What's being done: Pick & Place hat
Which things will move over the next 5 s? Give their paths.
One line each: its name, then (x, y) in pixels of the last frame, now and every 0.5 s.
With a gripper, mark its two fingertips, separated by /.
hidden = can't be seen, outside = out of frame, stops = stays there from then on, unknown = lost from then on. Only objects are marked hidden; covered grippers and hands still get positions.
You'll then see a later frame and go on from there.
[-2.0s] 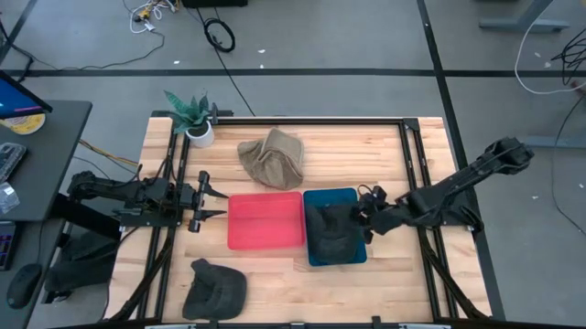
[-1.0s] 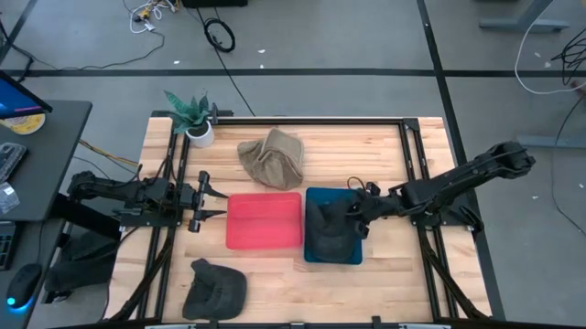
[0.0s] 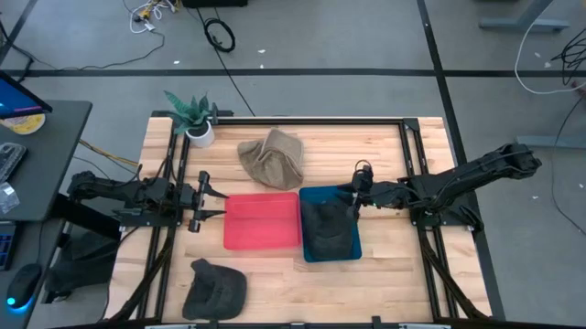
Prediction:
robot's left gripper: (229, 198)/(227, 212) (229, 198)/(227, 212) (229, 198)/(227, 212) (229, 198)/(227, 212) (229, 198)/(227, 212) (229, 198)/(227, 212) (228, 191)/(227, 204) (191, 138)/(201, 146) (196, 138)/(203, 149) (212, 174)/(208, 189) (219, 209)/(208, 223)
robot's right gripper: (333, 195)/(335, 189) (344, 205)/(346, 199) (346, 207)/(348, 201) (334, 198)/(336, 193) (329, 190)/(331, 183) (349, 160)/(352, 153) (351, 154)/(354, 147) (359, 142)/(363, 135) (356, 143)/(360, 136) (355, 144)/(358, 137) (352, 146)/(356, 140)

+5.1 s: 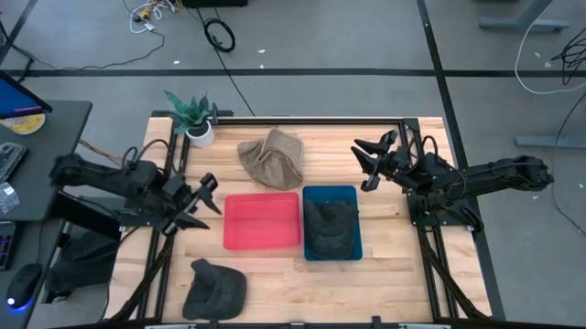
black cap: (215, 291) (215, 291) (215, 291) (215, 291) (215, 291) (215, 291) (215, 291) (214, 291) (215, 289) (218, 287) (225, 283)
robot's left gripper: (222, 213)/(211, 227) (222, 238)/(209, 252) (234, 243)/(229, 258) (235, 253)/(236, 267) (222, 271)/(226, 283) (209, 286)/(215, 297) (212, 292)/(218, 302) (210, 290)/(216, 301) (211, 289)/(217, 300) (216, 287)/(220, 295) (217, 292)/(217, 293)

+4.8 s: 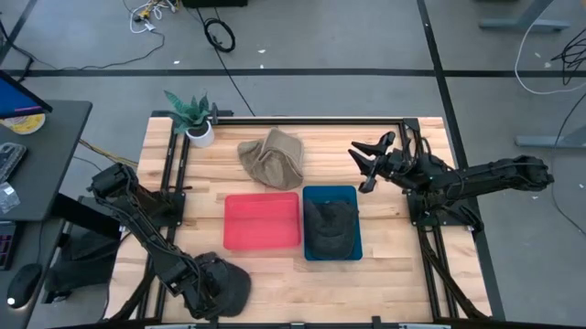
black cap: (221, 285) (232, 280) (250, 265) (272, 237) (281, 230) (285, 233) (285, 229) (284, 227) stops
robot's left gripper: (218, 291)/(218, 291) (217, 293)/(217, 294) (239, 267)/(239, 267) (264, 231)/(264, 231) (271, 230)/(271, 230) (271, 230)/(271, 230) (276, 227)/(276, 227) (276, 226)/(276, 226) stops
robot's right gripper: (349, 150)/(352, 143) (352, 146)/(355, 139) (351, 155)/(352, 148) (345, 169)/(344, 161) (326, 195)/(325, 187) (311, 218)/(308, 210) (291, 228)/(289, 219) (288, 230)/(287, 220) (285, 231)/(284, 221) (283, 234)/(282, 225) (284, 226)/(283, 225)

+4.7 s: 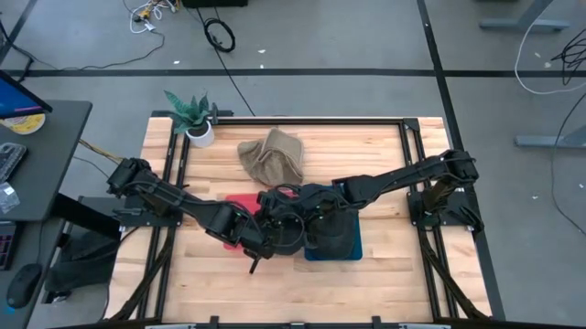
black cap: (283, 224) (283, 225) (285, 225) (297, 221) (311, 217) (323, 212) (325, 211) (325, 211) (326, 216) (330, 226) (330, 224)
robot's left gripper: (277, 220)/(277, 220) (277, 224)/(277, 226) (279, 224)/(277, 236) (270, 231)/(267, 242) (260, 224)/(259, 233) (279, 234)/(276, 243) (291, 232)/(287, 240) (277, 207)/(275, 216) (250, 186)/(249, 195) (241, 179)/(241, 187) (241, 185)/(240, 194)
robot's right gripper: (283, 229)/(282, 225) (284, 229)/(284, 229) (287, 228)/(287, 228) (293, 224)/(293, 224) (309, 220)/(309, 220) (330, 215)/(330, 215) (330, 214)/(329, 214) (330, 215)/(330, 215) (330, 220)/(330, 219) (336, 229)/(336, 229) (340, 227)/(340, 227)

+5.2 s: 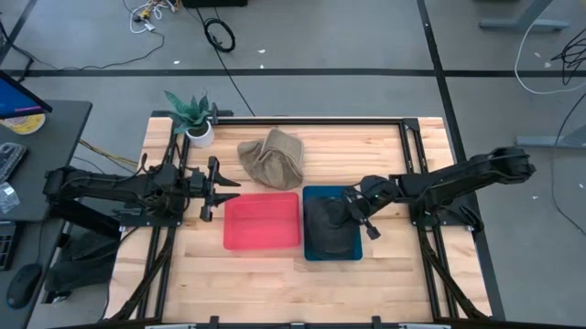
robot's left gripper: (241, 185)/(240, 194) (241, 185)/(240, 194) (241, 185)/(240, 194) (241, 182)/(241, 191) (241, 181)/(241, 189) (241, 180)/(241, 188) (241, 180)/(241, 188) (241, 180)/(241, 188) (241, 179)/(241, 188) (242, 180)/(242, 188) (240, 167)/(242, 173)
robot's right gripper: (339, 228)/(339, 228) (336, 226)/(336, 226) (333, 224)/(332, 221) (333, 225)/(330, 218) (331, 214)/(327, 205) (317, 202)/(316, 192) (310, 215)/(308, 207) (310, 212)/(309, 203) (317, 203)/(316, 194) (327, 180)/(328, 171) (328, 182)/(328, 172)

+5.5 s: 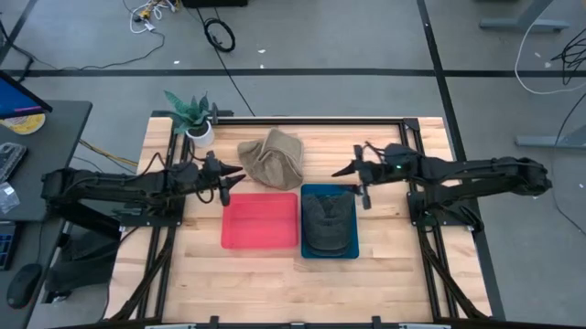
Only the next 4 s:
robot's left gripper: (243, 168)/(246, 175) (243, 164)/(246, 171) (243, 163)/(246, 169) (244, 162)/(247, 168) (249, 153)/(252, 159) (257, 157)/(261, 162) (256, 156)/(260, 162) (259, 162)/(263, 168) (259, 164)/(263, 169)
robot's right gripper: (332, 187)/(331, 176) (357, 182)/(357, 171) (375, 182)/(374, 171) (365, 183)/(366, 173) stops

